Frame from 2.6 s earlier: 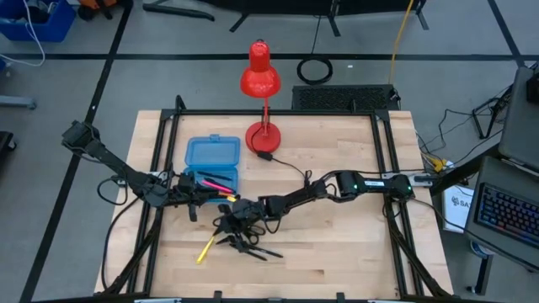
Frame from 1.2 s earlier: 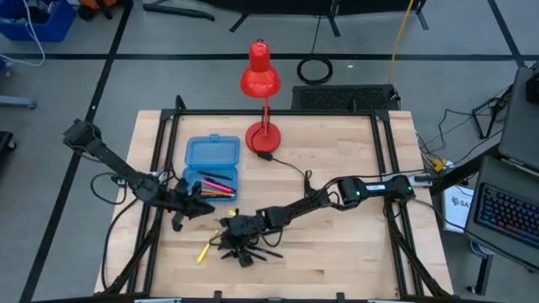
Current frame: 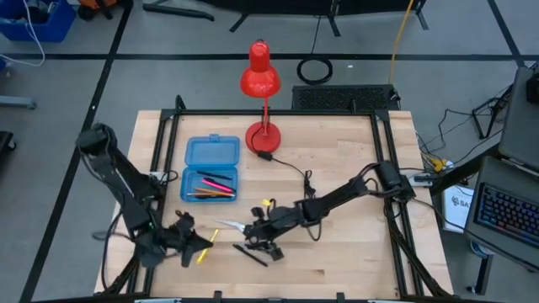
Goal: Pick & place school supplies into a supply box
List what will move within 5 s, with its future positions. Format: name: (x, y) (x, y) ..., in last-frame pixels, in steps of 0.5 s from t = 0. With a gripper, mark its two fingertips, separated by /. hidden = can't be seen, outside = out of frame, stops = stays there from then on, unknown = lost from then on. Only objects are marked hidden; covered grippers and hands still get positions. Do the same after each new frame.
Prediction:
robot's left gripper: (213, 245)/(213, 245) (206, 256)/(206, 257) (202, 257)/(207, 261) (203, 256)/(207, 263) (191, 250)/(194, 257) (184, 243)/(186, 250) (183, 238)/(186, 246) (187, 238)/(189, 245) (190, 238)/(192, 246) (192, 239)/(195, 246) (195, 241)/(197, 248)
robot's right gripper: (247, 250)/(244, 242) (251, 249)/(248, 241) (251, 249)/(248, 241) (251, 249)/(248, 241) (248, 250)/(245, 242) (223, 257)/(221, 249) (223, 261)/(221, 252) (222, 260)/(221, 251) (220, 259)/(219, 250) (220, 256)/(219, 247) (220, 250)/(220, 245)

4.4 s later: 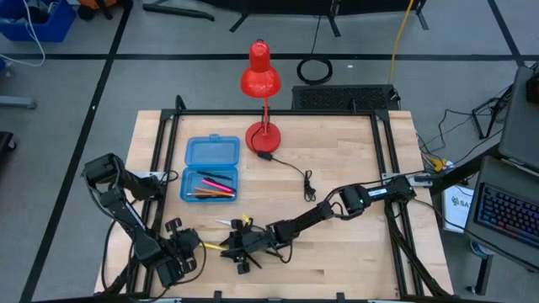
yellow highlighter: (211, 246) (211, 245) (211, 245) (211, 245) (211, 245) (211, 244) (210, 244) (210, 245) (210, 245) (208, 246) (210, 232)
robot's left gripper: (192, 239)/(195, 247) (194, 241)/(196, 248) (196, 241)/(198, 248) (195, 241)/(197, 249) (197, 245)/(198, 249) (198, 245)/(199, 248) (200, 245)/(201, 248) (200, 245)/(201, 249) (200, 242)/(202, 249) (204, 238)/(207, 249) (205, 236)/(208, 248)
robot's right gripper: (220, 256)/(219, 247) (220, 250)/(220, 243) (221, 246)/(221, 245) (221, 246)/(221, 246) (222, 250)/(222, 248) (222, 249)/(221, 240) (225, 248)/(224, 244) (224, 246)/(224, 245) (221, 243)/(221, 242) (220, 242)/(220, 240) (216, 231)/(215, 230)

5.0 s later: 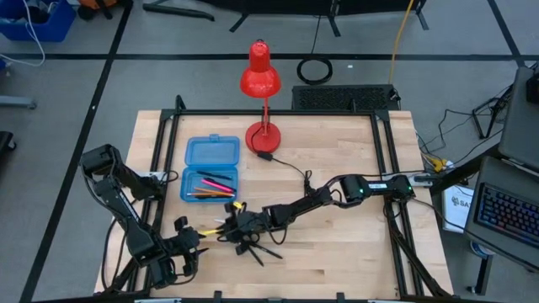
yellow highlighter: (210, 232) (207, 231) (207, 213) (207, 193) (210, 183) stops
robot's left gripper: (205, 236)/(208, 248) (206, 236)/(209, 247) (204, 239)/(206, 250) (202, 244)/(203, 255) (202, 243)/(204, 255) (203, 243)/(204, 255) (205, 240)/(207, 252) (209, 235)/(212, 247) (222, 216)/(227, 227) (230, 210)/(234, 221) (238, 223)/(239, 235)
robot's right gripper: (216, 231)/(215, 230) (213, 231)/(213, 230) (211, 214)/(211, 213) (211, 191)/(211, 190) (213, 179)/(213, 178) (213, 182)/(213, 176) (213, 200)/(212, 195) (243, 208)/(242, 207) (270, 221)/(270, 221) (272, 223)/(271, 222) (280, 219)/(280, 219)

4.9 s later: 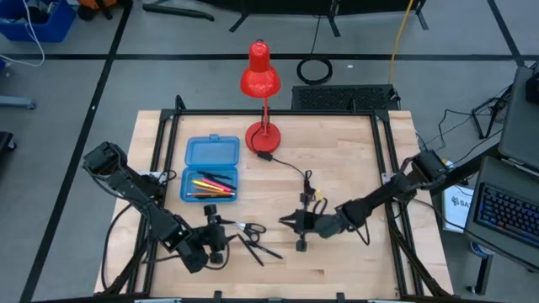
robot's left gripper: (236, 221)/(237, 233) (240, 224)/(241, 236) (235, 235)/(235, 247) (236, 234)/(235, 246) (236, 233)/(236, 245) (236, 232)/(236, 244) (237, 230)/(237, 242) stops
robot's right gripper: (278, 223)/(278, 222) (284, 208)/(284, 208) (280, 226)/(280, 226) (280, 250)/(280, 240) (272, 262)/(272, 249) (275, 249)/(276, 240) (278, 241)/(279, 234) (277, 243)/(277, 236) (274, 246)/(274, 240) (275, 241)/(275, 240) (273, 242)/(273, 241)

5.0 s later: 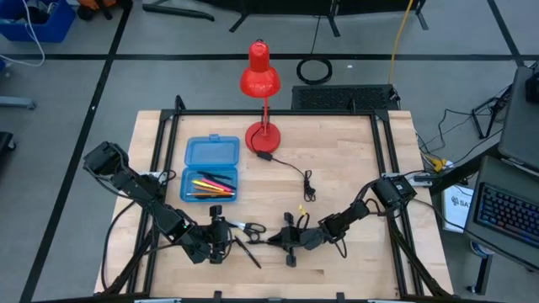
black pen: (265, 242) (264, 236) (263, 230) (262, 220) (259, 208) (247, 194) (236, 180) (232, 178) (227, 181) (218, 180) (216, 179)
robot's left gripper: (238, 227)/(238, 239) (239, 226)/(239, 237) (239, 225)/(239, 237) (239, 226)/(239, 238) (237, 230)/(237, 241) (230, 246)/(227, 258) stops
robot's right gripper: (273, 242)/(273, 241) (270, 240)/(270, 239) (267, 233)/(267, 232) (264, 221)/(264, 219) (263, 212)/(263, 211) (250, 197)/(250, 195) (235, 181)/(235, 180) (234, 178)/(234, 177) (229, 182)/(229, 181) (228, 186)/(228, 180) (229, 194)/(228, 189)

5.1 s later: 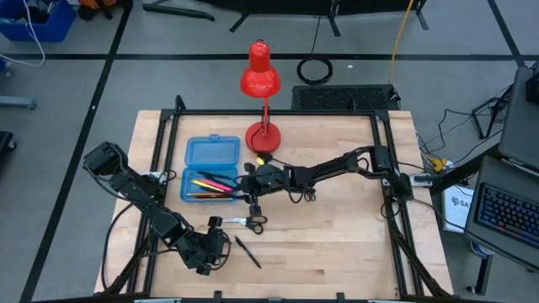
black pen: (248, 252) (248, 252) (248, 252) (248, 252) (248, 252) (248, 252) (248, 252) (248, 252) (246, 254) (242, 259) (239, 261)
robot's left gripper: (231, 243)/(229, 255) (232, 242)/(229, 254) (233, 238)/(232, 250) (233, 243)/(230, 255) (233, 243)/(230, 255) (234, 240)/(232, 252) (236, 236)/(234, 248) stops
robot's right gripper: (230, 197)/(230, 192) (242, 214)/(242, 210) (250, 235)/(249, 232) (257, 250)/(257, 245) (254, 253)/(254, 248) (251, 260)/(251, 249) (249, 260)/(249, 250) (250, 259)/(251, 248) (249, 264)/(249, 253) (245, 263)/(247, 253) (251, 261)/(252, 254)

